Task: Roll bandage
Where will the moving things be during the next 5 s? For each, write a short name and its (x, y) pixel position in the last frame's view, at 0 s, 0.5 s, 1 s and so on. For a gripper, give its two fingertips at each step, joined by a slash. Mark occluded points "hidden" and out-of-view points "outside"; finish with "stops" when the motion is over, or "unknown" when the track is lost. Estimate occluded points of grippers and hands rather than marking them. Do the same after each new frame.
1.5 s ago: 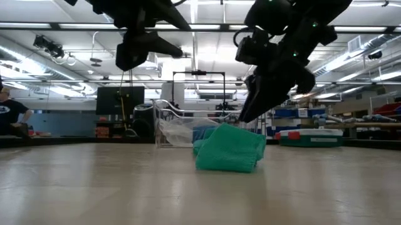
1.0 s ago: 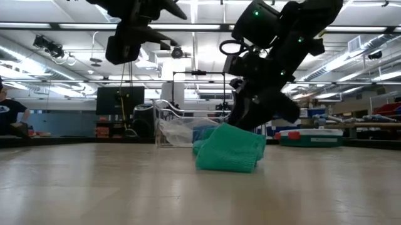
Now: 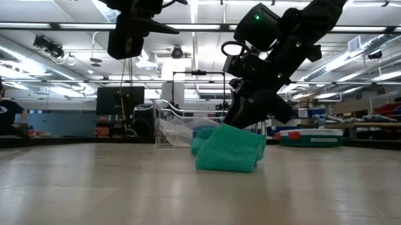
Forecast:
green bandage roll: (228, 148) (226, 147) (225, 146) (226, 137) (252, 137) (256, 145) (256, 145) (253, 145) (251, 145) stops
clear plastic bin: (206, 126) (209, 126) (212, 126) stops
right gripper: (224, 135)/(220, 131) (219, 132)/(215, 129) (213, 129)/(210, 127) (222, 86)/(219, 84) (254, 92)/(251, 89) (284, 88)/(281, 86) (310, 113)/(304, 112) (314, 134)/(309, 131) (309, 141)/(305, 136) (306, 141)/(302, 136) (304, 141)/(299, 135)

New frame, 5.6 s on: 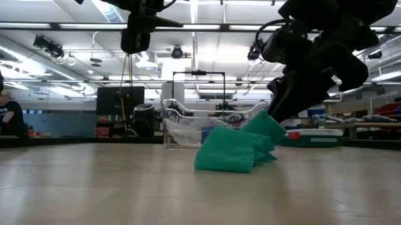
green bandage roll: (241, 143) (238, 126) (235, 110) (234, 96) (234, 83) (234, 71) (225, 71) (223, 73) (226, 73) (220, 75) (212, 77)

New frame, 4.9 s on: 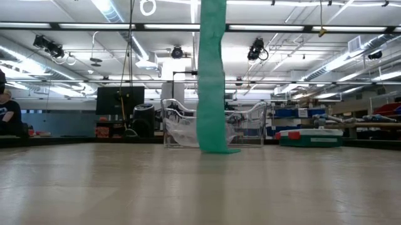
green bandage roll: (212, 77) (211, 78) (210, 79) (212, 78) (213, 77) (214, 77) (216, 77) (214, 78) (219, 79) (238, 79) (233, 80)

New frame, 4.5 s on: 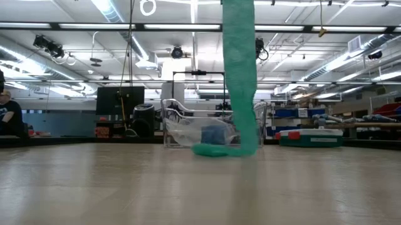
green bandage roll: (238, 79) (233, 80) (227, 81) (220, 83) (212, 87) (216, 85) (219, 84) (218, 83) (217, 82) (215, 81) (211, 82)

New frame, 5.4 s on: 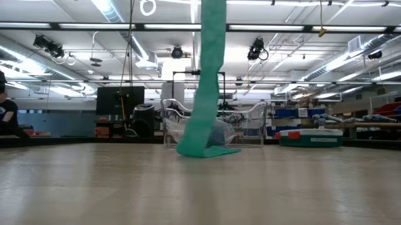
green bandage roll: (208, 82) (211, 81) (213, 81) (216, 81) (214, 80) (213, 81) (213, 82) (213, 80) (214, 78) stops

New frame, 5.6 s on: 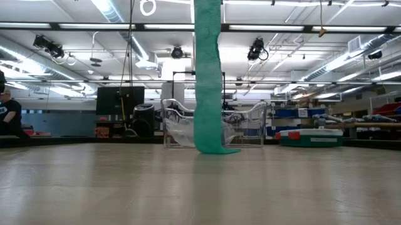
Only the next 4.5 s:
green bandage roll: (209, 77) (208, 78) (209, 77) (225, 75) (223, 76) (218, 76) (211, 77) (211, 77) (214, 75) (200, 74)

